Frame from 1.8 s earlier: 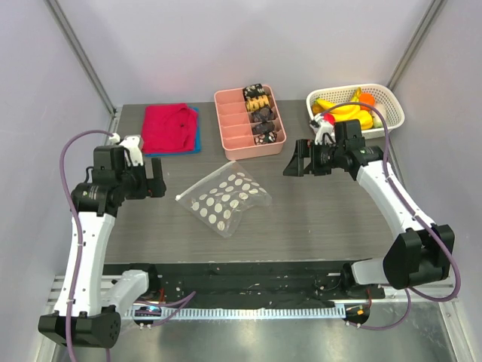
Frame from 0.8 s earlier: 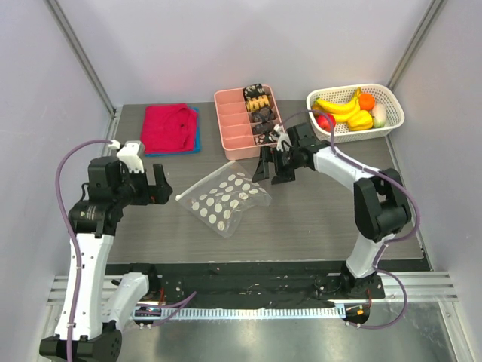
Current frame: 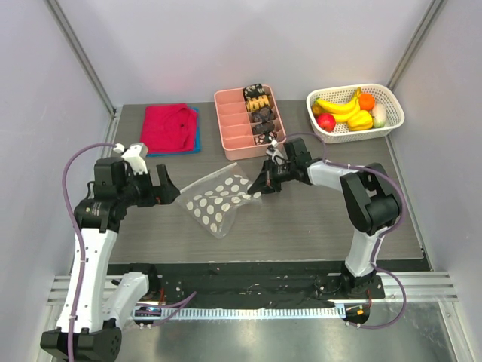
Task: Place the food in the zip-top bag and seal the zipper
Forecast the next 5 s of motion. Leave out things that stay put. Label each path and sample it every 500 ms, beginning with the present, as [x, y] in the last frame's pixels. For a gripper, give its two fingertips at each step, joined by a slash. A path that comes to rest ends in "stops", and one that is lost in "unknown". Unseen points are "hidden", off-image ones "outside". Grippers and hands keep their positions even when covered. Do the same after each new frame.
clear zip-top bag with white dots: [218, 198] [233, 166] [229, 192] [238, 214] [234, 215] [230, 209] [213, 194] [176, 195] [175, 194] [190, 189] [200, 184]
left gripper: [180, 193]/[162, 165] [181, 184]/[162, 157] [190, 190]/[168, 166] [193, 210]/[176, 185] [190, 236]/[178, 209] [190, 226]/[184, 215] [180, 203]/[178, 201] [175, 200]/[173, 198] [195, 195]/[193, 192] [211, 187]/[210, 184] [208, 181]/[207, 178]
right gripper: [248, 192]/[251, 193] [255, 173]/[258, 175] [265, 195]/[267, 198] [268, 203]/[271, 206] [265, 200]/[268, 203] [262, 196]/[265, 199] [245, 188]/[264, 200] [236, 185]/[257, 173] [228, 181]/[249, 152] [222, 179]/[244, 151] [227, 180]/[242, 161]

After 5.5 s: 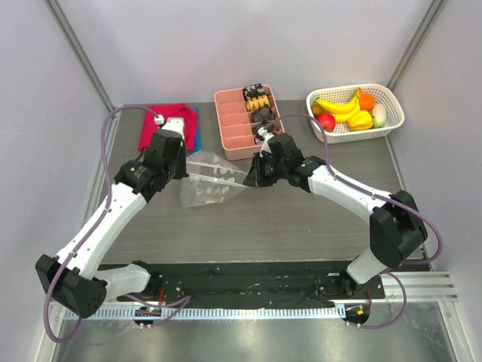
yellow banana bunch: [341, 108] [341, 108] [341, 108] [341, 108] [341, 108] [341, 108] [342, 106] [344, 104] [347, 99] [356, 74] [304, 120]
left gripper: [188, 176]/[186, 174] [197, 173]/[195, 171] [204, 171]/[202, 169] [206, 171]/[205, 169] [206, 171]/[205, 169] [208, 171]/[206, 169] [208, 172]/[207, 169] stops
right gripper: [243, 183]/[246, 185] [259, 158]/[270, 140] [288, 135]/[301, 106] [337, 114]/[343, 86] [358, 98]/[369, 103] [352, 103]/[364, 111] [353, 102]/[362, 109] [356, 100]/[362, 105] [360, 95]/[364, 99] [372, 68]/[377, 71] [312, 107]/[318, 110]

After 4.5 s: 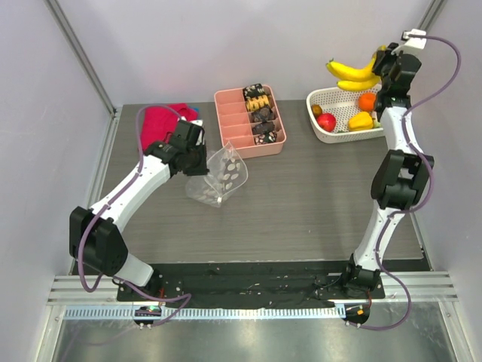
clear zip-top bag with white dots: [216, 176] [214, 178] [210, 180] [209, 181] [208, 183] [205, 188] [207, 190] [212, 192] [214, 190] [211, 189] [203, 186]
yellow banana bunch: [356, 74] [302, 122] [256, 166] [246, 165] [238, 157] [232, 153] [233, 159] [231, 156] [228, 159] [227, 168] [224, 167]
left gripper: [209, 173]/[207, 170] [211, 174]/[209, 172] [211, 176]/[210, 174] [213, 173]/[212, 171] [215, 172]/[214, 170] [214, 176]/[213, 173] [216, 175]/[215, 172] [222, 171]/[220, 169] [223, 167]/[222, 164] [217, 166]/[216, 163] [212, 160]/[212, 157]
right gripper: [372, 68]/[377, 71] [310, 108]/[316, 111] [258, 146]/[264, 149] [250, 150]/[256, 151] [246, 147]/[252, 146] [242, 141]/[248, 140] [241, 146]/[247, 144] [239, 144]/[245, 143] [236, 147]/[242, 146] [236, 152]/[242, 151] [231, 151]/[237, 150]

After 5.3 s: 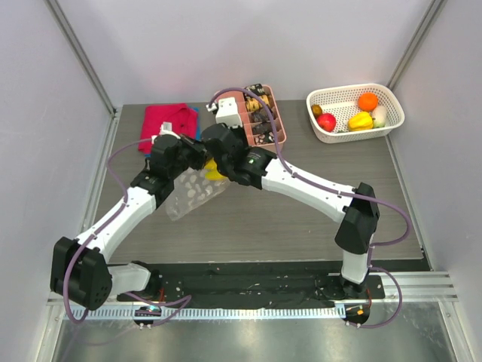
clear zip-top bag with white dots: [198, 183] [214, 179] [231, 179] [228, 183] [220, 181] [226, 184] [229, 185] stops
yellow banana bunch: [222, 164] [214, 178] [229, 185] [226, 190] [221, 190] [230, 195] [233, 197] stops
red apple: [325, 122] [325, 122] [325, 122] [325, 122] [325, 122] hidden hidden [325, 122] [326, 122] [316, 123] [280, 121]
left gripper: [211, 156]/[210, 153] [221, 148]/[219, 146] [223, 150]/[222, 148] [217, 160]/[216, 157] [207, 167]/[206, 165] [210, 175]/[209, 172] [212, 177]/[210, 174] [212, 176]/[211, 173] [212, 176]/[211, 173] [213, 176]/[212, 173] [216, 173]/[215, 170]
right gripper: [228, 149]/[234, 149] [229, 148]/[228, 120] [248, 157]/[258, 126] [252, 165]/[257, 154] [237, 167]/[240, 163] [261, 149]/[273, 125] [299, 124]/[314, 94] [330, 108]/[344, 91] [324, 118]/[339, 122] [309, 125]/[324, 125] [274, 128]/[289, 118]

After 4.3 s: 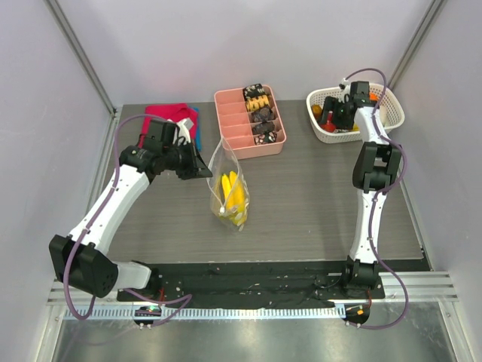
red apple: [327, 123] [291, 122] [255, 120] [230, 143] [236, 163] [238, 174] [233, 183] [229, 192] stops
yellow bell pepper: [360, 121] [360, 121] [360, 121] [360, 121] [360, 121] [360, 121] [360, 121] [360, 121] [357, 121] [353, 121] [350, 120]
left gripper: [212, 176]/[211, 173] [215, 174]/[214, 171] [218, 171]/[217, 168] [221, 171]/[220, 168] [223, 171]/[222, 168] stops
right gripper: [320, 124]/[334, 127] [285, 127]/[300, 120] [249, 130]/[265, 113] [225, 155]/[241, 132] [229, 174]/[238, 149] [263, 162]/[271, 144] [305, 140]/[317, 131] [347, 117]/[363, 118] [350, 116]/[366, 119] [346, 117]/[361, 122] [350, 112]/[359, 117]

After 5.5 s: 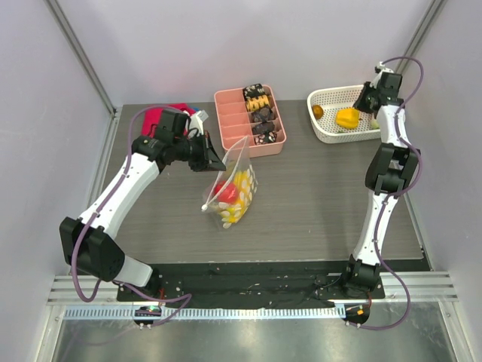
yellow bell pepper: [347, 118] [346, 118] [347, 118] [345, 118] [338, 119] [328, 123] [328, 123] [328, 123] [330, 124] [340, 122] [344, 115]
right gripper: [354, 106]/[359, 110] [344, 108]/[358, 113] [339, 115]/[354, 118] [338, 114]/[353, 118] [338, 112]/[353, 118] [336, 111]/[354, 118] [337, 100]/[352, 107] [319, 109]/[333, 116] [321, 114]/[336, 122] [337, 113]/[351, 124] [341, 107]/[356, 118]

